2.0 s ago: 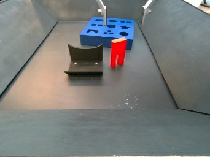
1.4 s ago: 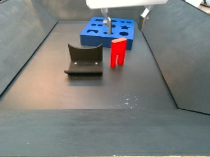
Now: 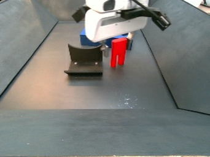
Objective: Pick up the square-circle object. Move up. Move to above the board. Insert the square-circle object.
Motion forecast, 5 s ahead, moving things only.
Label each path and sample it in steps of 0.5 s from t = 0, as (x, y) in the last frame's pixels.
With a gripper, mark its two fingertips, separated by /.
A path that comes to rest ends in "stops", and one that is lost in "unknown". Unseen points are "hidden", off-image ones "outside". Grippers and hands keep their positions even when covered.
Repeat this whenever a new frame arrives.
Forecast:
red square-circle peg: (118, 52) (118, 52) (119, 52) (119, 53) (121, 50) (124, 39) (131, 25) (139, 6) (136, 1) hidden hidden
gripper: (107, 56)/(125, 49) (109, 56)/(127, 49) (114, 54)/(123, 51) (116, 55)/(124, 52) (116, 54)/(124, 51) (117, 42)/(126, 39) (126, 27)/(135, 24) (133, 5)/(144, 2) outside outside outside

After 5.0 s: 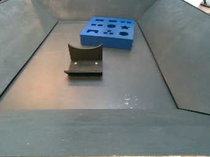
red square-circle peg: hidden hidden hidden hidden (116, 1) (120, 5) (124, 10) (127, 11) (129, 13) (132, 15) (131, 15)
blue board with shaped holes: (108, 33) (108, 33) (108, 33) (108, 33) (108, 33) (108, 33) (108, 33) (108, 33) (110, 34) (116, 35) (119, 35)
gripper: outside outside outside outside outside (117, 4)/(125, 5) (120, 9)/(128, 10) (123, 10)/(131, 11) (125, 12)/(132, 13) (128, 14)/(136, 14) (127, 14)/(134, 14)

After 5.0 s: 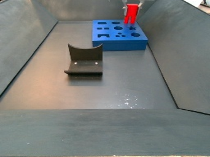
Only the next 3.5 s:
red square-circle peg: (131, 15) (132, 16) (128, 17) (129, 18) (126, 18) (123, 19) stops
gripper: (127, 14)/(134, 14) (128, 16)/(135, 16) (125, 16)/(132, 16) (125, 18)/(131, 17) (122, 18)/(128, 17) (119, 20)/(125, 19) stops

